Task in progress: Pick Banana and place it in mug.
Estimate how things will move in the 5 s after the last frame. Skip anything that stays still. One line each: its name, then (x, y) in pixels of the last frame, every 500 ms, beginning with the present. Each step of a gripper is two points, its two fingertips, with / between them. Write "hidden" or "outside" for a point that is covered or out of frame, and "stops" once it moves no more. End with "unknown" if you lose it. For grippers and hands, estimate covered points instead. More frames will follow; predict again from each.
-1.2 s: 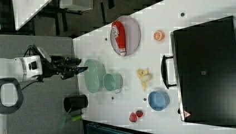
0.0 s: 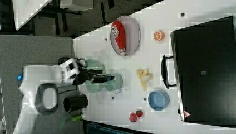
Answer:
yellow peeled toy banana: (144, 77) (144, 77) (144, 77) (143, 75) (140, 72) (115, 73) (97, 76) (89, 84) (92, 87) (104, 84) (106, 84)
black robot gripper: (114, 78)/(103, 73) (131, 75)/(119, 77) (143, 74)/(132, 80) (144, 75)/(135, 79) (143, 74)/(138, 77) (117, 76)/(113, 77) (99, 80)/(95, 81) (91, 88)/(87, 89) (93, 91)/(89, 92) (106, 89)/(101, 90) (98, 86)/(92, 84)

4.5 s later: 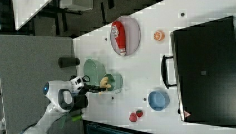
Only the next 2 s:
black robot gripper: (106, 89)/(102, 90) (98, 87)/(92, 84) (91, 84)/(82, 78) (86, 87)/(75, 75) (85, 91)/(73, 76)

